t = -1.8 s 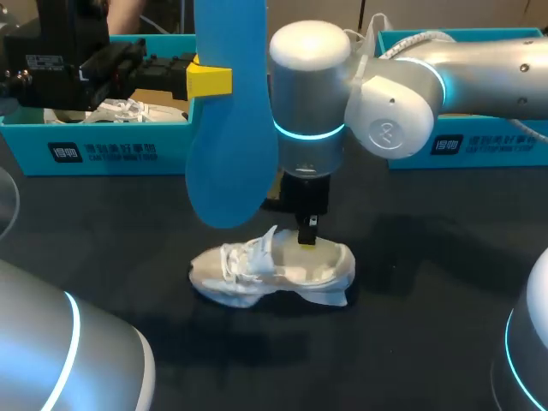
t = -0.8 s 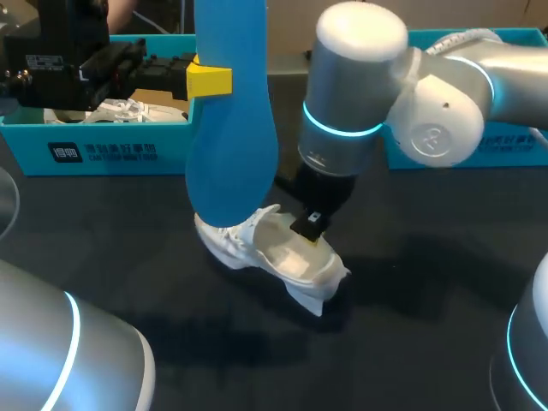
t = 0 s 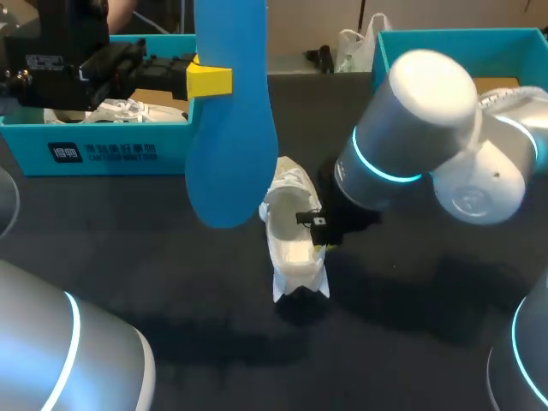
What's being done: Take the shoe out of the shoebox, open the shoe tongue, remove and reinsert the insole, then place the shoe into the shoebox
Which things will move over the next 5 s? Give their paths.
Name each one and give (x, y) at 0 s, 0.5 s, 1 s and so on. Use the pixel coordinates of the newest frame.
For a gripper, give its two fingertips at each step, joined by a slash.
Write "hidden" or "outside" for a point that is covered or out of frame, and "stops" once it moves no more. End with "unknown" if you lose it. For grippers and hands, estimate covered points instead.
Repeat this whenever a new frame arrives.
white sneaker: (292, 228) (293, 233) (294, 239) (295, 245) stops
black and blue insole: (231, 104) (231, 104) (231, 104) (231, 104) (231, 104) (231, 104) (231, 104) (231, 104) (230, 101) (233, 82) (240, 82)
robot's left gripper: (230, 81)/(230, 82) (230, 81)/(230, 82) (230, 81)/(230, 82) (230, 81)/(230, 82) (231, 81)/(230, 82) (231, 81)/(230, 82) (231, 81)/(230, 82) (231, 81)/(230, 82) (231, 81)/(230, 82) (230, 66)/(230, 68) (239, 71)/(238, 74)
robot's right gripper: (317, 249)/(319, 249) (317, 257)/(319, 257) (316, 263)/(321, 263) (297, 247)/(333, 250) (313, 238)/(354, 242) (327, 190)/(361, 210) (342, 159)/(359, 189) (348, 138)/(361, 175) (345, 102)/(347, 148) (339, 102)/(341, 147) (339, 102)/(341, 147)

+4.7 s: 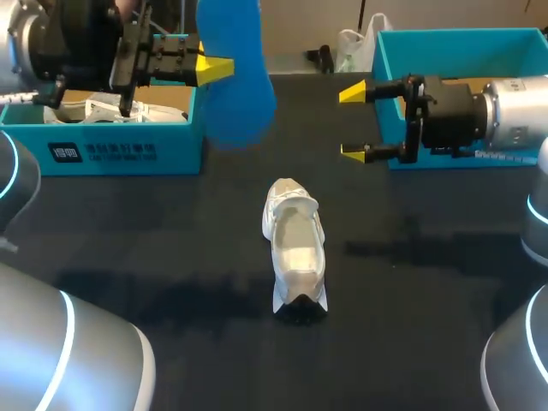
black and blue insole: (235, 72) (244, 88) (249, 106) (254, 128) (266, 135) (275, 141) (285, 146) (291, 146) stops
robot's left gripper: (234, 63)/(233, 66) (242, 88)/(241, 91) (244, 113)/(244, 115) (248, 131)/(248, 133) (268, 144)/(268, 145) (278, 151)/(278, 152) (289, 156)/(289, 157) (294, 156)/(293, 157) stops
robot's right gripper: (339, 102)/(341, 147) (340, 102)/(341, 147) (339, 102)/(341, 147) (339, 102)/(341, 147) (339, 102)/(341, 147) (334, 100)/(336, 143) (309, 113)/(314, 154) (304, 128)/(308, 152) (299, 131)/(302, 146) (299, 134)/(301, 142) (297, 136)/(298, 140)

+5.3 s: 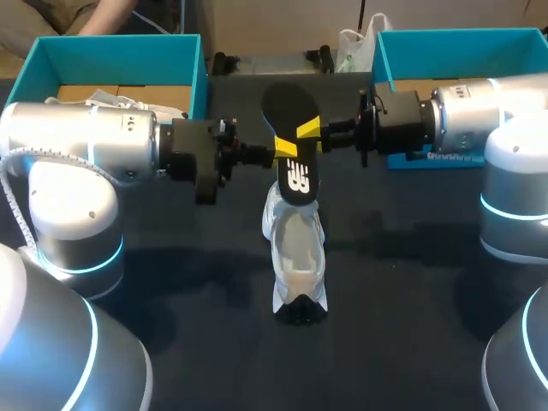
robot's left gripper: (296, 154)/(295, 155) (295, 144)/(292, 157) (260, 129)/(241, 161) (259, 98)/(233, 134) (297, 53)/(254, 85) (324, 40)/(270, 57) (322, 51)/(264, 52) (295, 47)/(237, 55) (263, 73)/(211, 95) (246, 76)/(209, 114) (235, 85)/(218, 130)
robot's right gripper: (297, 136)/(298, 139) (299, 137)/(299, 139) (306, 147)/(306, 149) stops

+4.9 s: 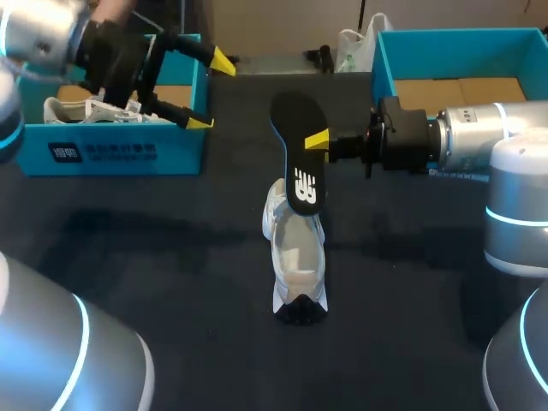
black and blue insole: (301, 151) (301, 151) (301, 151) (301, 151) (301, 151) (301, 151) (301, 151) (301, 151) (302, 151) (285, 170) (264, 194)
robot's left gripper: (232, 76)/(214, 122) (252, 94)/(250, 140) (273, 110)/(281, 145) (290, 113)/(291, 137) (295, 113)/(293, 137) (300, 118)/(296, 137) (301, 122)/(298, 135) (301, 127)/(299, 135) (302, 131)/(301, 134) (286, 144)/(286, 147) (259, 190)/(259, 193)
robot's right gripper: (305, 147)/(305, 148) (306, 147)/(306, 148) (306, 147)/(306, 148) (306, 147)/(306, 148) (306, 147)/(306, 148) (306, 147)/(306, 148) (306, 147)/(306, 148) (306, 147)/(306, 148) (306, 148)/(306, 149) (320, 136)/(323, 160) (330, 144)/(337, 167)

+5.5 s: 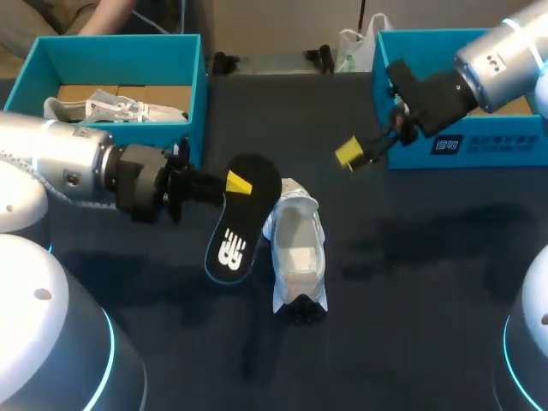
black and blue insole: (243, 218) (236, 231) (222, 251) (228, 254) (236, 264) (244, 273) (249, 274) (259, 271) (264, 269) (268, 269) (272, 268)
robot's left gripper: (250, 194)/(249, 197) (242, 208)/(242, 211) (239, 230)/(238, 234) (245, 238)/(245, 242) (251, 257)/(251, 260) (263, 264)/(262, 268) (268, 266)/(267, 269) (276, 259)/(276, 263) (279, 260)/(279, 264) (283, 260)/(282, 263) (287, 256)/(286, 260)
robot's right gripper: (341, 166)/(349, 169) (354, 193)/(362, 182) (369, 235)/(375, 212) (367, 258)/(372, 230) (344, 277)/(349, 247) (339, 280)/(342, 242) (343, 275)/(343, 235) (341, 273)/(339, 233) (339, 274)/(337, 233) (340, 274)/(338, 233) (345, 275)/(342, 234)

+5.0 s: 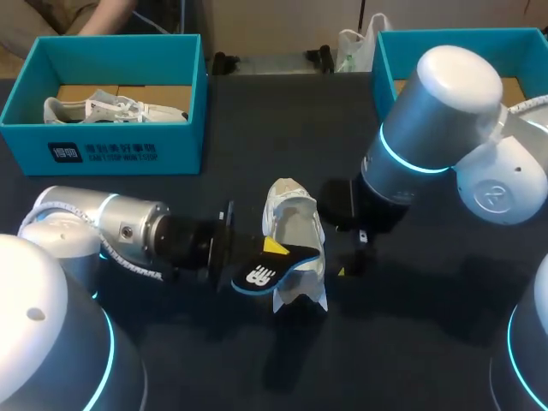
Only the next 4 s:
black and blue insole: (272, 268) (276, 269) (285, 267) (283, 265) (286, 263) (292, 260) (297, 261) (300, 264) (300, 270)
robot's left gripper: (287, 256)/(286, 260) (289, 259)/(288, 263) (296, 259)/(295, 262) (292, 260)/(292, 263) (295, 256)/(294, 259) (296, 257)/(296, 259) (297, 254)/(297, 257) (297, 250)/(296, 260) (302, 249)/(301, 265)

